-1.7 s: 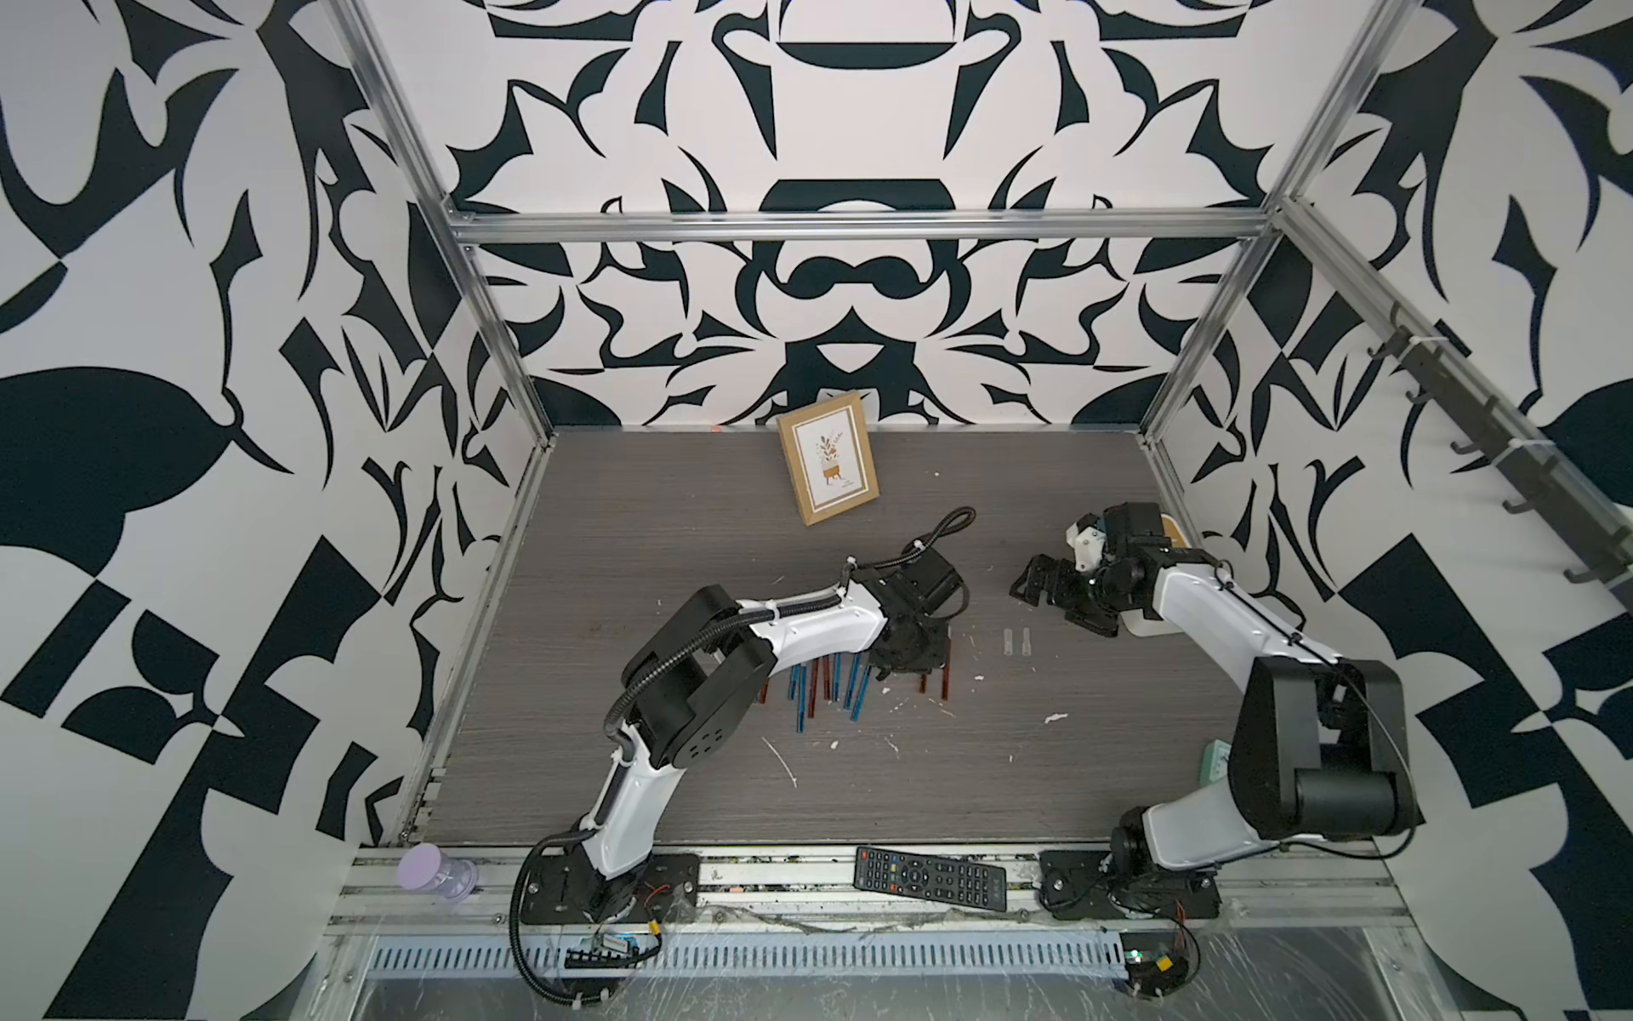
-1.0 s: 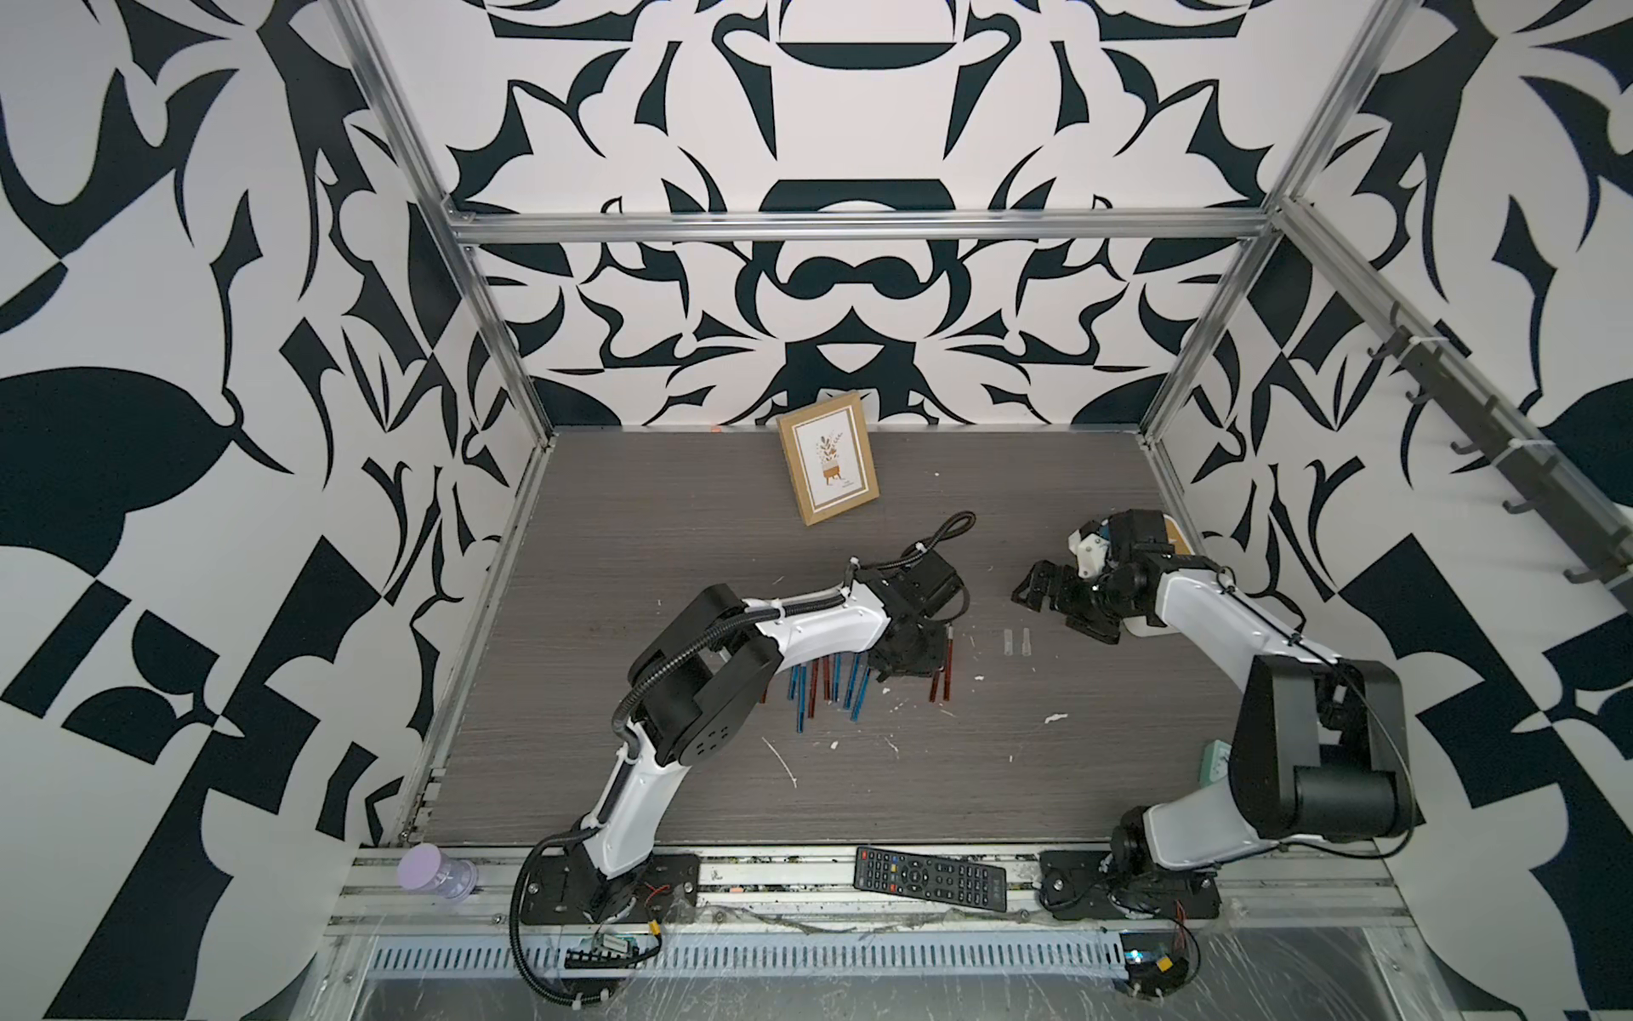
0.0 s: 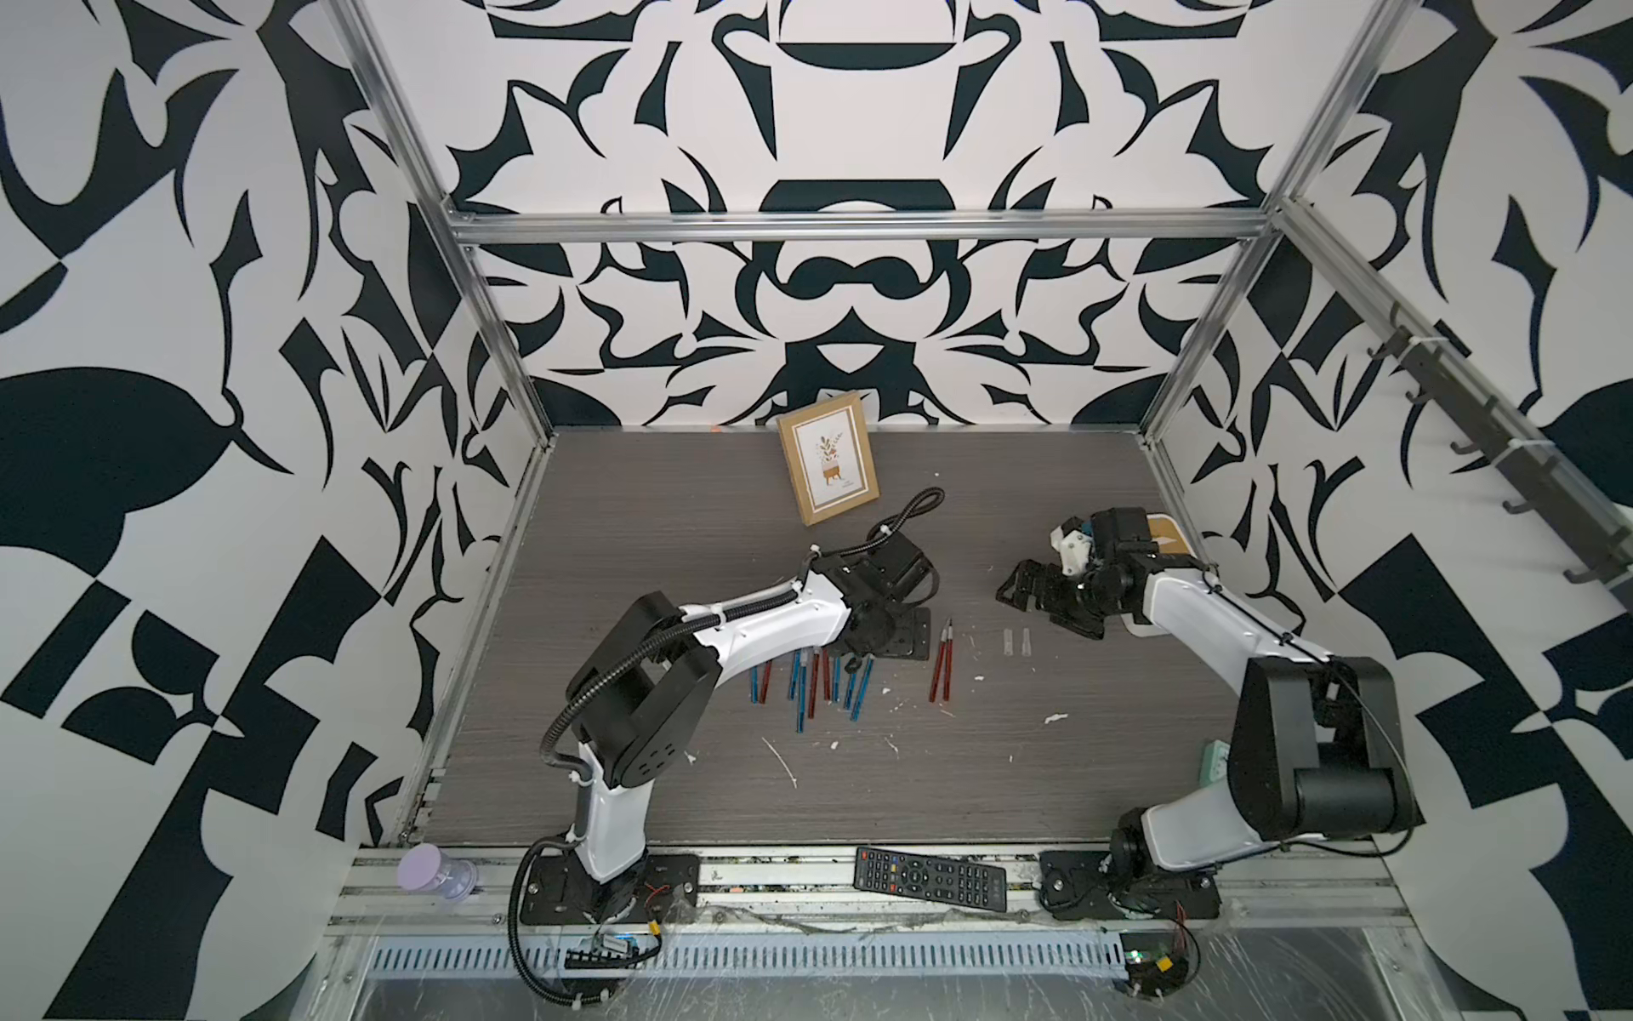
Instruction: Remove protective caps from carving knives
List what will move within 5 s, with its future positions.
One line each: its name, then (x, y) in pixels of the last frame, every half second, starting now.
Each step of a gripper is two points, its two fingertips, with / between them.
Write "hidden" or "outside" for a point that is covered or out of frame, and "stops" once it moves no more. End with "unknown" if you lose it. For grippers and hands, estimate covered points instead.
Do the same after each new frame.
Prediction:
blue carving knife: (862, 684) (862, 684) (862, 684) (862, 684) (862, 684) (864, 684) (876, 683) (897, 677) (915, 660) stops
robot's left gripper: (858, 642)/(920, 645) (837, 671)/(899, 678) (860, 670)/(892, 675) (858, 678)/(881, 683) (856, 681)/(872, 684) (857, 683)/(871, 686) (863, 686)/(868, 687) (893, 676)/(898, 676) (915, 658)/(920, 658) stops
robot's right gripper: (998, 595)/(1050, 617) (983, 590)/(1033, 611) (981, 588)/(1030, 609) (981, 588)/(1030, 609) (981, 587)/(1029, 607) (981, 586)/(1028, 606) (983, 588)/(1030, 607) (977, 579)/(1017, 595) (929, 584)/(955, 592) (923, 597)/(938, 606) (920, 594)/(927, 600)

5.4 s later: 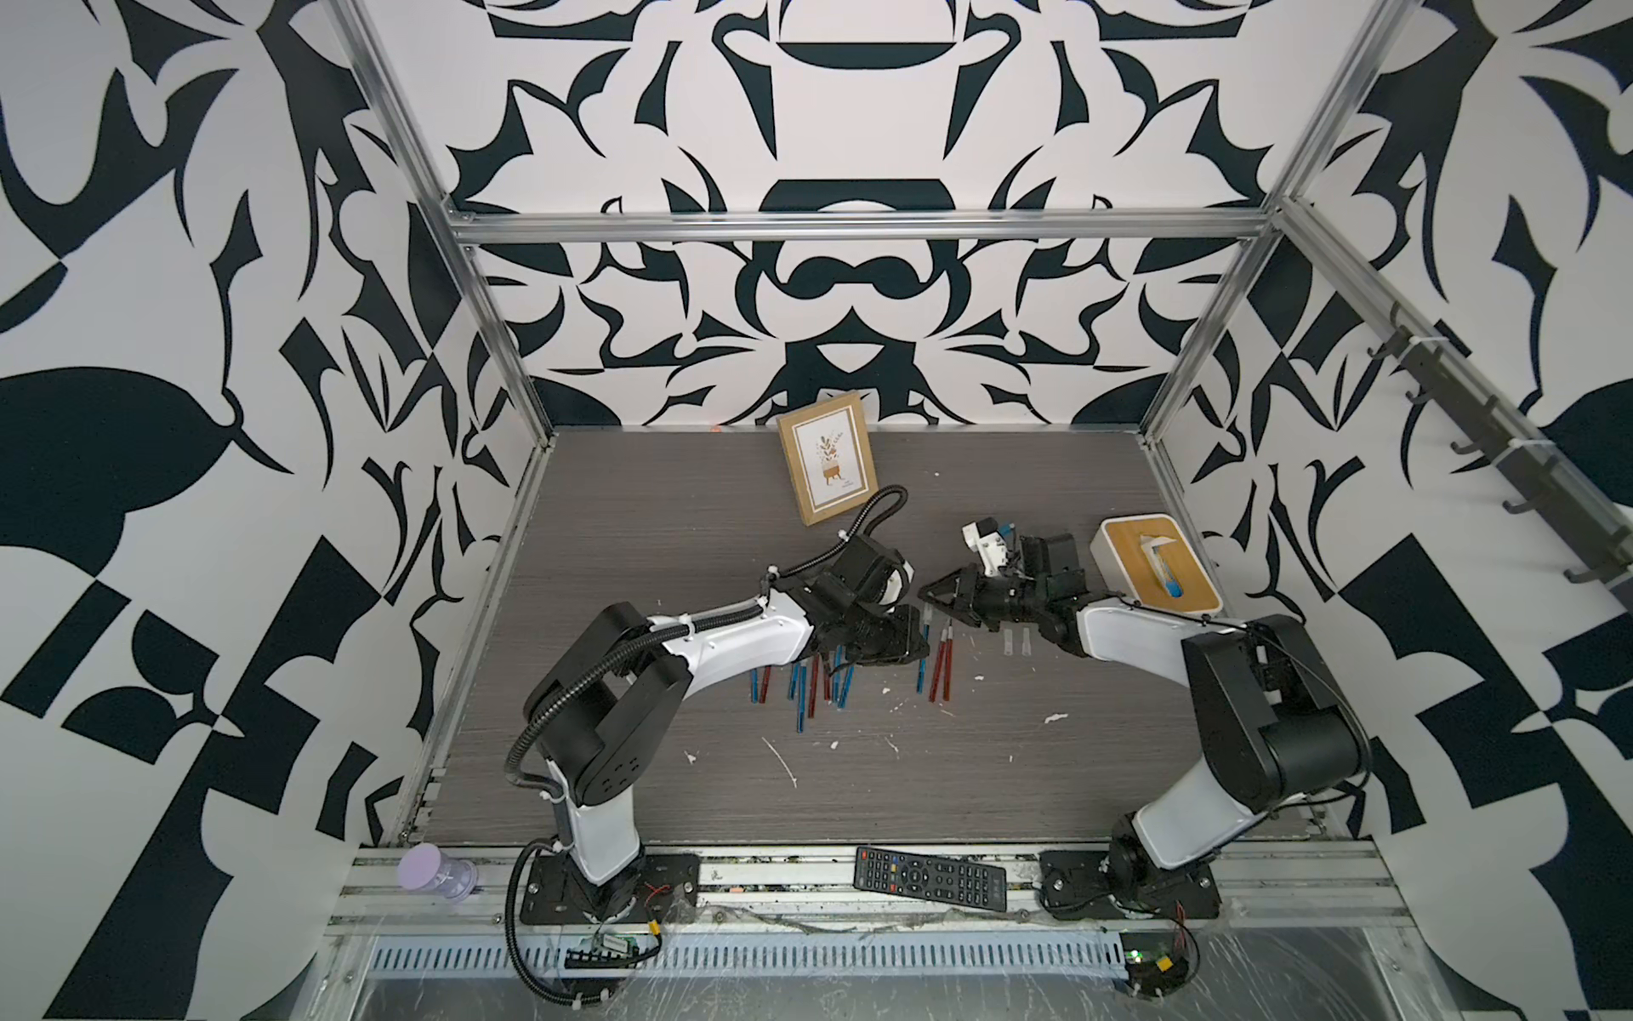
clear protective cap: (926, 613) (938, 597) (952, 581) (974, 600) (986, 635) stops
robot's right gripper: (919, 593)/(924, 597) (919, 589)/(922, 592) (936, 565)/(939, 569) (974, 579)/(980, 582) (975, 630)/(983, 633) (983, 631)/(993, 634) (983, 630)/(995, 633) (979, 611)/(997, 616) (994, 584)/(1040, 602) stops

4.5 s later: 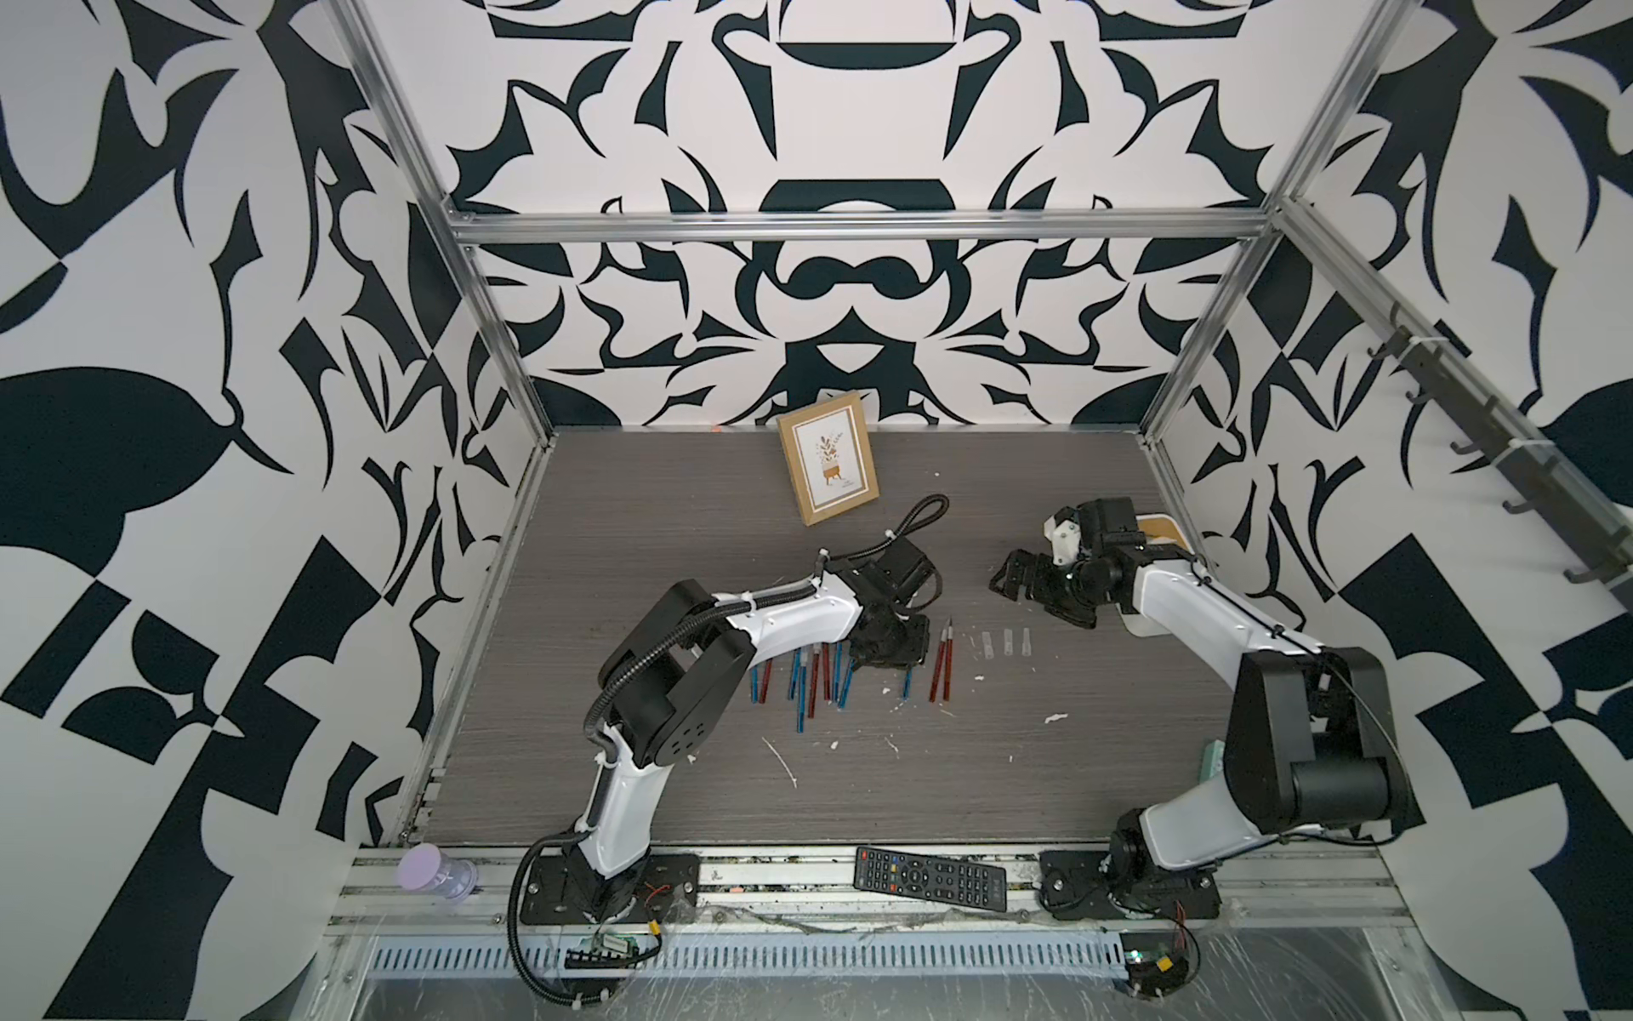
blue carving knife: (847, 674) (847, 674) (847, 674) (847, 674) (847, 674) (847, 674) (849, 674) (854, 674) (871, 674) (909, 670) (916, 664)
robot's left gripper: (909, 662)/(916, 662) (904, 666)/(917, 667) (891, 663)/(926, 666) (860, 642)/(923, 651) (849, 650)/(897, 659) (848, 660)/(880, 667) (846, 670)/(867, 675) (854, 672)/(859, 673) (871, 680)/(876, 681) (909, 671)/(914, 671) (918, 664)/(922, 664)
robot's right gripper: (992, 585)/(1044, 607) (991, 589)/(1043, 610) (991, 592)/(1043, 613) (990, 590)/(1041, 611) (987, 591)/(1039, 613) (985, 590)/(1035, 612) (984, 589)/(1034, 611) (984, 590)/(1034, 612) (982, 590)/(1029, 613) (956, 596)/(991, 614) (920, 609)/(939, 622)

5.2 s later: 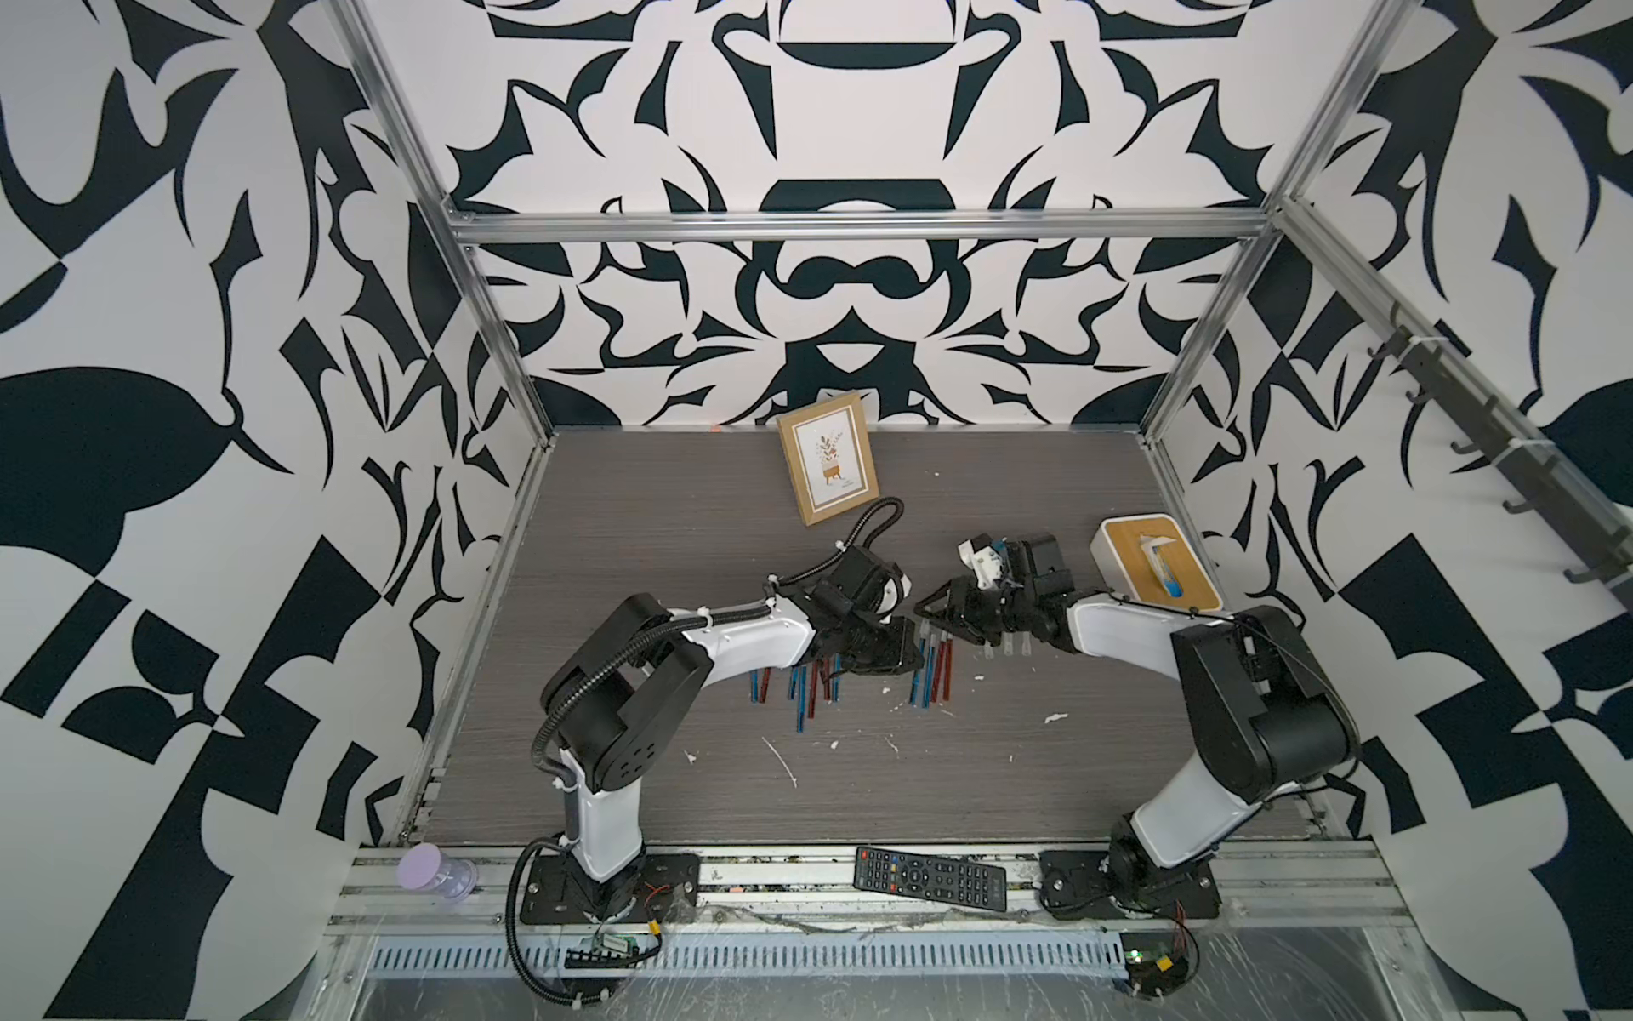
clear protective cap: (924, 620) (924, 620) (923, 619) (922, 619) (921, 618) (932, 613) (951, 605) (969, 613) (966, 635) stops
robot's right gripper: (916, 609)/(931, 619) (911, 615)/(921, 623) (911, 614)/(916, 618) (911, 609)/(915, 614) (914, 601)/(918, 605) (926, 592)/(930, 596) (944, 589)/(949, 594) (961, 602)/(969, 605) (962, 626)/(971, 628) (967, 641)/(977, 643) (967, 637)/(979, 639)

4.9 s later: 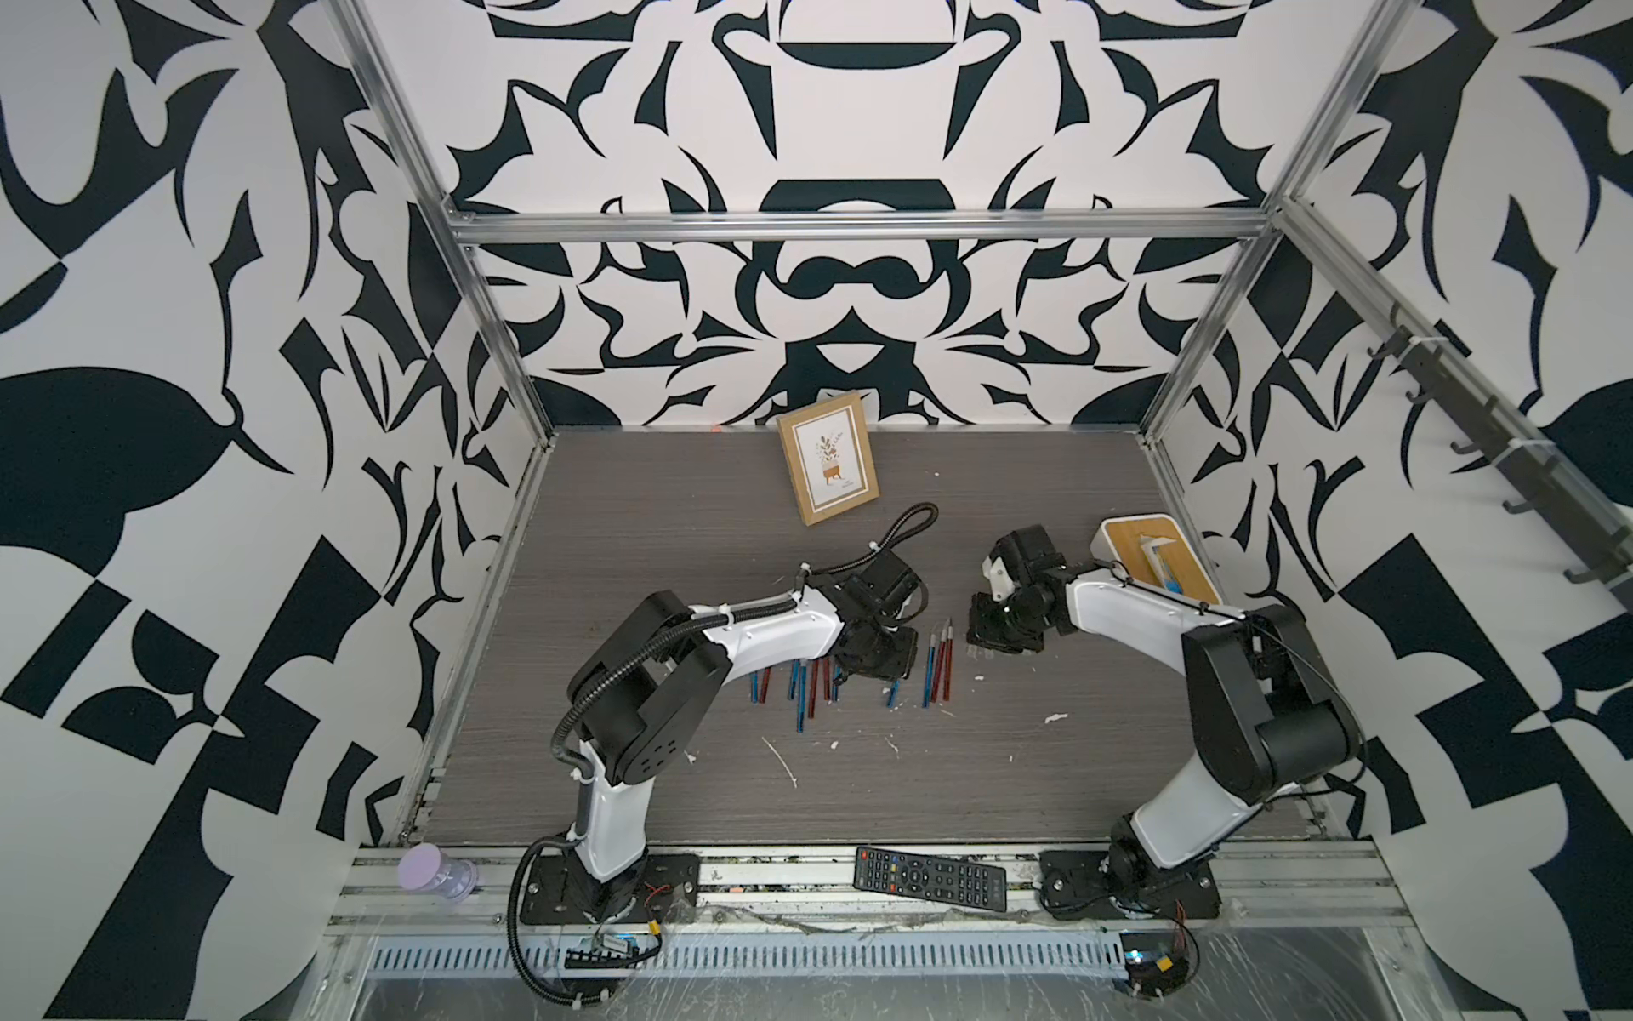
robot's left gripper: (899, 669)/(903, 670) (898, 668)/(903, 669) (899, 661)/(903, 662) (899, 662)/(903, 663) (901, 663)/(905, 663) (903, 664)/(907, 664) (898, 667)/(907, 668) (895, 666)/(910, 667) (881, 655)/(916, 660) (848, 636)/(912, 645) (824, 642)/(882, 653)
robot's right gripper: (968, 639)/(979, 641) (967, 623)/(982, 626) (976, 602)/(1021, 616) stops

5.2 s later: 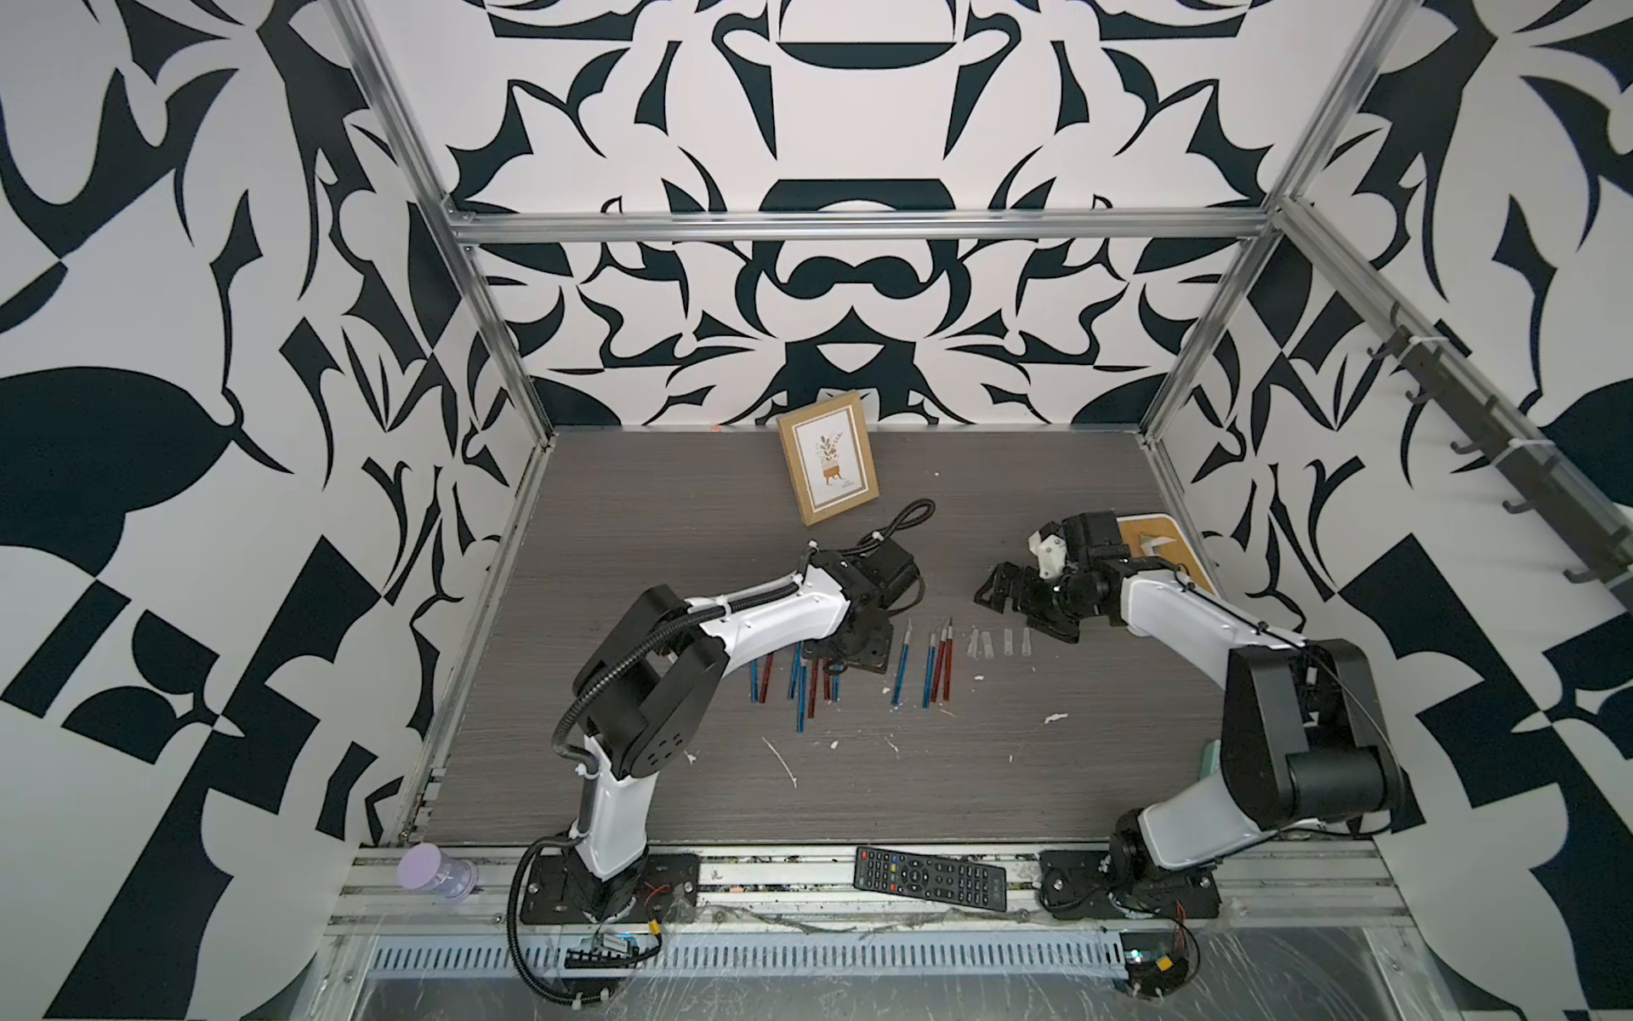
blue carving knife: (837, 666) (837, 666) (838, 666) (843, 666) (862, 661) (893, 648) stops
robot's left gripper: (825, 649)/(871, 659) (830, 657)/(860, 664) (833, 663)/(855, 667) (837, 667)/(845, 669) (866, 670)/(871, 671) (895, 650)/(900, 650) stops
robot's right gripper: (978, 598)/(1028, 621) (977, 598)/(1027, 621) (977, 598)/(1026, 621) (977, 598)/(1026, 621) (977, 597)/(1022, 618) (945, 581)/(975, 592) (909, 591)/(930, 599) (908, 590)/(920, 596) (897, 592)/(909, 599) (892, 599)/(900, 603) (891, 599)/(894, 601)

